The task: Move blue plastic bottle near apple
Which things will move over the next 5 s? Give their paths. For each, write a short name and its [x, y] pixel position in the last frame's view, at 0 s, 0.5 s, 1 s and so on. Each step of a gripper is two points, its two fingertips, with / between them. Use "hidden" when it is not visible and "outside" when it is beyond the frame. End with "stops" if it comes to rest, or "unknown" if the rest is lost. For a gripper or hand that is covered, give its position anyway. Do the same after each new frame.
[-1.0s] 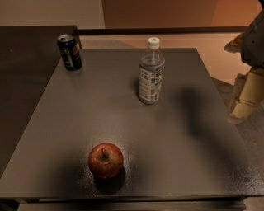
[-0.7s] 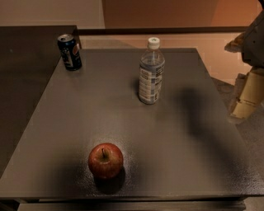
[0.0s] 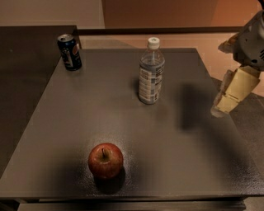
clear plastic water bottle: [151, 73] [151, 73] [151, 73] [151, 73] [151, 73] [151, 73] [151, 73] [153, 73] [159, 73] [163, 81] [160, 92]
robot gripper: [215, 114]/[219, 48] [196, 105]/[208, 47] [176, 95]/[194, 43] [161, 91]/[181, 42] [151, 88]/[172, 42] [145, 85]/[164, 45] [143, 78]/[156, 53] [144, 74]/[153, 59] [151, 74]/[159, 58] [156, 83]/[164, 66] [154, 95]/[162, 76]

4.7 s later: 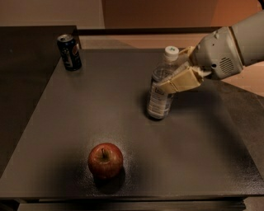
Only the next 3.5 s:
clear plastic water bottle: [163, 85] [159, 95] [156, 106] [154, 116] [151, 121] [150, 126] [148, 133] [146, 136]
robot gripper: [156, 87]/[164, 70] [153, 99]/[160, 79] [150, 111]/[156, 90] [147, 123]/[153, 100] [144, 129]/[151, 105] [143, 135]/[149, 110] [153, 152]/[149, 98] [162, 167]/[149, 85]

